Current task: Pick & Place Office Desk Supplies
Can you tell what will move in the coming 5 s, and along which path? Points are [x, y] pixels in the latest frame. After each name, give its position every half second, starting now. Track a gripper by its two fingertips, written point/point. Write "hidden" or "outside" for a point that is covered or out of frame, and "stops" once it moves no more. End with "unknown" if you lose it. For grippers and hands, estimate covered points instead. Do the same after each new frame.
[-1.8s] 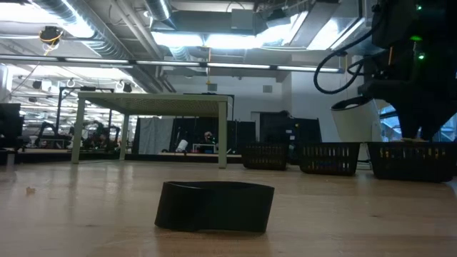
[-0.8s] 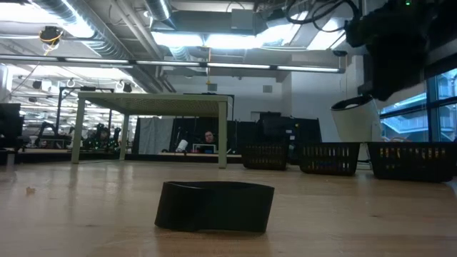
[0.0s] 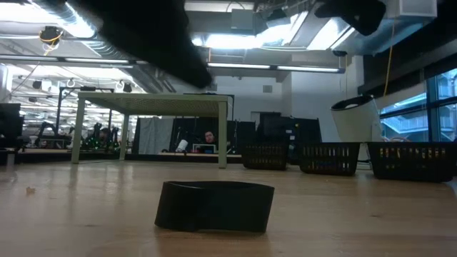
black elastic band: [215, 206] [215, 206] [201, 193] hidden hidden hidden hidden hidden hidden hidden hidden
robot's left gripper: [210, 80]/[196, 55] [206, 221]/[192, 251] [197, 208]/[197, 209] outside outside outside outside outside outside stops
robot's right gripper: outside/[318, 16] [315, 1]/[308, 28] outside/[310, 7] outside outside outside outside outside outside outside outside

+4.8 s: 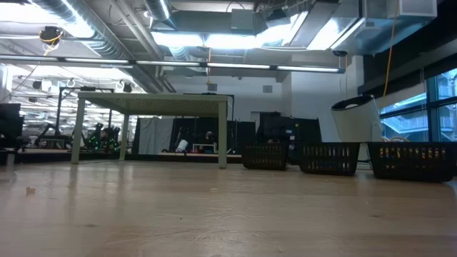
robot's left gripper: outside outside outside outside outside outside [253, 69]/[255, 69] [261, 96]/[261, 98] [283, 105]/[284, 111] [281, 103]/[284, 110] [277, 119]/[279, 128]
robot's right gripper: outside outside outside [391, 73]/[391, 74] [410, 114]/[413, 115] [396, 112]/[410, 113] [386, 108]/[403, 111] [350, 88]/[369, 97] [342, 81]/[360, 88] [338, 82]/[355, 85] [336, 89]/[355, 90]

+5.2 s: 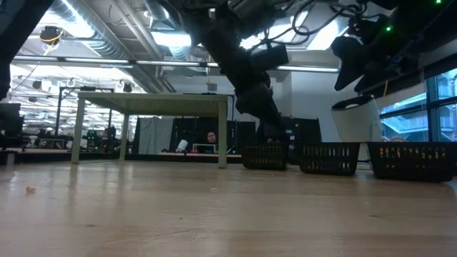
black slotted plastic basket: [265, 156] [265, 156] [265, 156] [265, 156] [265, 156] [265, 157] [270, 154] [271, 142] [265, 133] [264, 130] [263, 127]
robot's left gripper: [277, 117]/[279, 127] [268, 129]/[269, 138] [268, 87]/[267, 97] [220, 64]/[221, 70] [199, 67]/[200, 73] [199, 67]/[200, 73] [199, 69]/[200, 74] [217, 79]/[216, 82] [251, 90]/[253, 90] [256, 107]/[258, 110] [259, 111]/[259, 112]
robot's right gripper: [336, 90]/[354, 92] [335, 92]/[355, 94] [313, 91]/[326, 90] [273, 130]/[277, 122] [266, 151]/[271, 147] [269, 152]/[270, 151] [274, 148]/[274, 148] [278, 130]/[278, 129] [277, 126]/[277, 125] [272, 113]/[272, 113] [272, 112]/[272, 112]

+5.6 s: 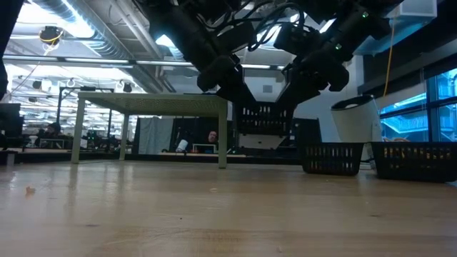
black slotted plastic basket: [263, 125] [251, 104] [239, 84] [217, 68] [152, 74] [119, 79] stops
robot's left gripper: [257, 112]/[257, 112] [257, 112]/[257, 113] [260, 80]/[260, 80] [212, 50]/[212, 50] [136, 56]/[136, 56] [107, 74]/[107, 74] [107, 74]/[106, 75] [119, 62]/[118, 64] [144, 30]/[142, 27] outside outside
robot's right gripper: [272, 112]/[272, 112] [293, 86]/[290, 89] [303, 45]/[302, 57] [304, 46]/[303, 57] [302, 44]/[301, 56] [300, 42]/[300, 54] [300, 42]/[299, 54] [304, 57]/[304, 68] [310, 110]/[311, 118] [331, 157]/[334, 157] [343, 160]/[344, 160]

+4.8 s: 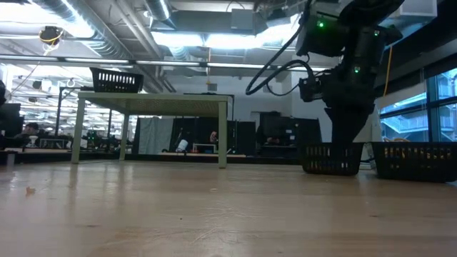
black slotted plastic basket: [332, 158] [331, 158] [292, 127] [270, 110] [271, 113] [271, 114] [269, 110] [267, 106] [257, 91] [240, 74] [195, 70]
robot's left gripper: outside outside [183, 30]/[167, 18] [227, 57]/[220, 58] [260, 79]/[259, 82] [264, 94]/[264, 99] [263, 97]/[262, 98] [259, 101]/[259, 101] [259, 102]/[259, 102] [237, 66]/[237, 66] [186, 56]/[186, 56]
robot's right gripper: [333, 158]/[335, 158] [344, 160]/[344, 160] [307, 134]/[307, 134] [278, 99]/[278, 99] [281, 101]/[281, 101] [281, 102]/[281, 102] [278, 101]/[278, 101] [276, 99]/[275, 100] [303, 81]/[300, 85] [323, 85]/[318, 85] [319, 78]/[316, 79]

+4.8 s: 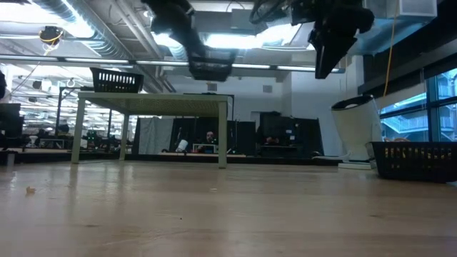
black slotted plastic basket: [211, 64] [171, 79] [166, 83] stops
black slotted plastic basket: [418, 161] [418, 161] [418, 161] [418, 161] [418, 161] [418, 161] [418, 161] [418, 161] [406, 159] [342, 147] [271, 142]
robot's left gripper: [208, 56]/[208, 56] [166, 70]/[166, 70] [157, 79]/[157, 80] [156, 78]/[155, 80] [160, 70]/[159, 72] [173, 50]/[172, 50] [175, 33]/[173, 32] [175, 31]/[174, 30] [177, 30]/[175, 28] [208, 51]/[203, 49] [211, 77]/[205, 79]
robot's right gripper: [322, 80]/[318, 80] [312, 76]/[310, 77] [311, 76]/[308, 77] [310, 76]/[308, 77] [329, 79]/[328, 81] [375, 87]/[373, 90] [425, 148]/[421, 146] [433, 161]/[431, 159] [429, 160]/[429, 160] [349, 134]/[348, 134] [280, 145]/[280, 145]

